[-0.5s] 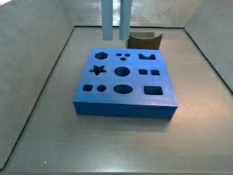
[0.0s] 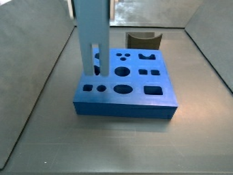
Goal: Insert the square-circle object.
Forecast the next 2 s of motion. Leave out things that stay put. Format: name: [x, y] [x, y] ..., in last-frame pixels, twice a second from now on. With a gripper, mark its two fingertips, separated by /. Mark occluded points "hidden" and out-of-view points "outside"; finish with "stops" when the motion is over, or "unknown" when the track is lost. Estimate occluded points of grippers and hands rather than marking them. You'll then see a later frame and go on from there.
light blue square-circle peg: [94, 34] [94, 50] [95, 59] [92, 64] [86, 68]
blue board with shaped holes: [125, 84] [125, 84] [125, 84] [123, 84] [119, 85]
robot gripper: [72, 19]/[112, 20] [76, 39]/[111, 43] [78, 51]/[111, 55] [76, 60]/[107, 63] [70, 67]/[100, 69]

